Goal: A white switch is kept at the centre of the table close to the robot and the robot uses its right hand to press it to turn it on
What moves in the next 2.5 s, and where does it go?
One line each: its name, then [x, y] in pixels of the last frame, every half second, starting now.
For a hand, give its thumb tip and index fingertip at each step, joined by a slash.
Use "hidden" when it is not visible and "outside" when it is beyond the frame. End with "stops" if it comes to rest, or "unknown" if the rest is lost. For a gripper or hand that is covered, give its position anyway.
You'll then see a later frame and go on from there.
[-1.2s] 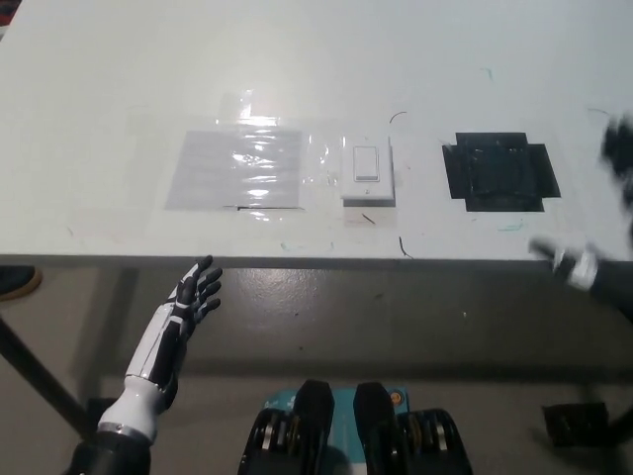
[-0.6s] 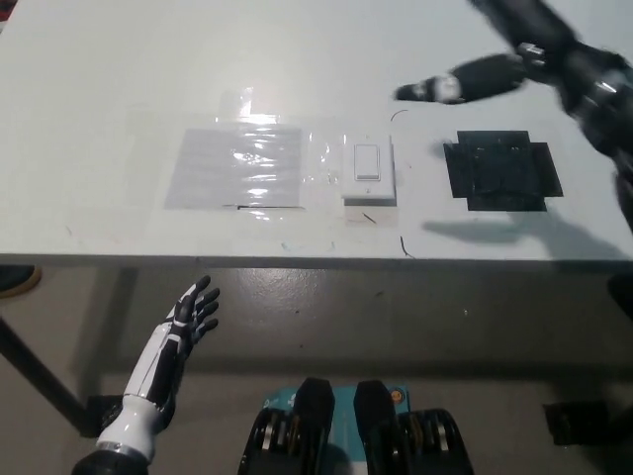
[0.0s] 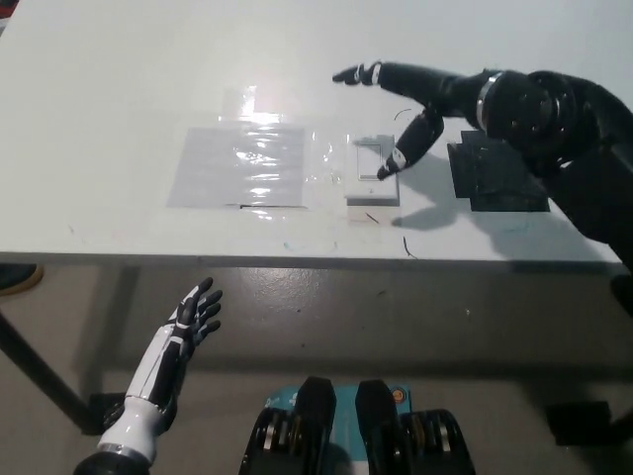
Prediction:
right robot hand: [379, 177]/[333, 78] [395, 209]/[346, 120] [396, 238]/[347, 156] [390, 244]/[343, 165] [395, 182]/[357, 92] [445, 115]/[457, 6]

